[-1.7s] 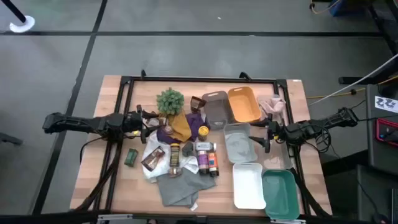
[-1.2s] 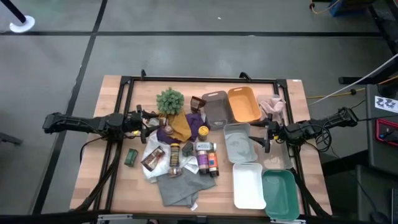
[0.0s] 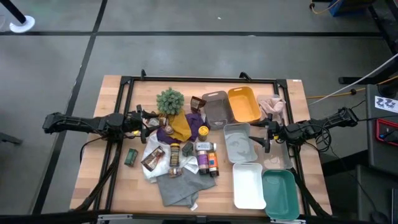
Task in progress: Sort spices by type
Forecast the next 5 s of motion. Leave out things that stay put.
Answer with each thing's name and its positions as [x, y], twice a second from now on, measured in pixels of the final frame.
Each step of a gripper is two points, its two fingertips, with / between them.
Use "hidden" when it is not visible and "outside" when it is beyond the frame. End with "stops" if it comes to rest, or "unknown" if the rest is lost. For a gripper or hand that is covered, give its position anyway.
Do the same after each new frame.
robot's right gripper: [248, 137]/[250, 125] [248, 132]/[250, 121] [249, 128]/[251, 118] [250, 118]/[254, 107] [226, 103]/[233, 92] [203, 100]/[209, 90] [195, 106]/[200, 95] [196, 110]/[200, 100] [197, 108]/[199, 104] [197, 106]/[197, 105] [197, 99]/[197, 99]

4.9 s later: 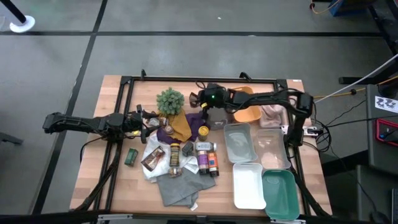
brown spice packet: [196, 100] hidden hidden hidden hidden hidden [241, 101] [241, 99] [241, 98] [242, 98] hidden
robot's right gripper: [196, 101]/[196, 101] [210, 95]/[210, 95] [230, 99]/[230, 99] [238, 103]/[238, 103] [239, 97]/[239, 97] [242, 96]/[242, 96] [240, 99]/[244, 94] [242, 97]/[247, 91] [241, 95]/[247, 89] [231, 101]/[238, 95] [212, 121]/[216, 109]

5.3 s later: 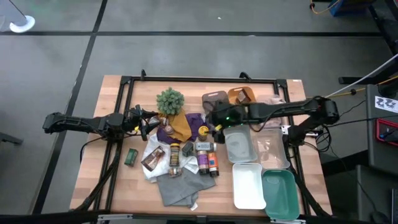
small yellow-lidded spice jar: [203, 133] [203, 133] [203, 133] [203, 133] [202, 132] [205, 123] [216, 111] [219, 103] stops
robot's right gripper: [205, 132]/[206, 118] [201, 136]/[202, 123] [201, 138]/[202, 126] [200, 136]/[201, 128] [199, 135]/[200, 126] [203, 125]/[204, 115] [214, 113]/[217, 105] [216, 105]/[220, 98] stops

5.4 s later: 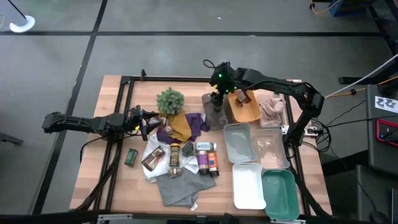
dark-labelled spice bottle with yellow lid: [175, 155] [175, 155] [175, 155] [175, 155] [175, 155] [175, 154] [175, 153] [175, 150] [177, 143] [184, 129] [188, 132]
robot's left gripper: [159, 115]/[161, 123] [161, 118]/[162, 124] [165, 123]/[168, 128] [163, 148]/[171, 151] [170, 157]/[178, 158] [172, 160]/[180, 161] [171, 160]/[179, 162] [173, 158]/[179, 160] [176, 148]/[182, 151] [186, 131]/[190, 137] [187, 132]/[190, 140]
robot's right gripper: [211, 96]/[215, 87] [203, 101]/[206, 91] [203, 114]/[204, 104] [205, 124]/[206, 113] [206, 128]/[206, 116] [206, 128]/[206, 116] [206, 128]/[206, 116] [206, 128]/[206, 116] [205, 128]/[206, 117] [204, 126]/[203, 114] [199, 132]/[194, 120]

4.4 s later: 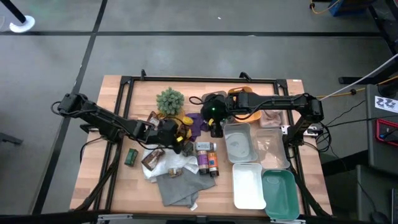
dark-labelled spice bottle with yellow lid: [183, 128] [187, 131] [190, 134] [191, 135] [192, 136] [196, 134] [204, 127] [211, 116] [214, 114] [214, 116] [215, 118]
robot's right gripper: [205, 127]/[205, 116] [200, 131]/[196, 120] [195, 135]/[190, 123] [193, 142]/[187, 131] [193, 142]/[188, 132] [198, 141]/[194, 132] [209, 131]/[205, 121] [215, 117]/[213, 108] [216, 116]/[216, 107] [217, 119]/[217, 110] [216, 120]/[216, 110]

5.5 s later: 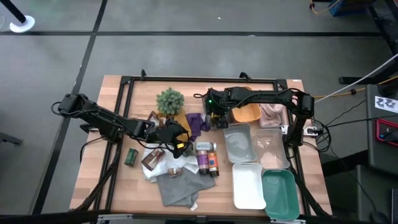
robot's left gripper: [189, 132]/[192, 142] [189, 132]/[192, 142] [170, 116]/[172, 126] [160, 115]/[162, 126] stops
robot's right gripper: [216, 119]/[215, 110] [215, 119]/[215, 109] [215, 119]/[215, 109] [215, 119]/[215, 109] [214, 119]/[214, 109] [213, 118]/[212, 108] [213, 118]/[212, 108] [213, 118]/[212, 108] [211, 118]/[210, 108] [207, 117]/[206, 107] [199, 117]/[198, 107]

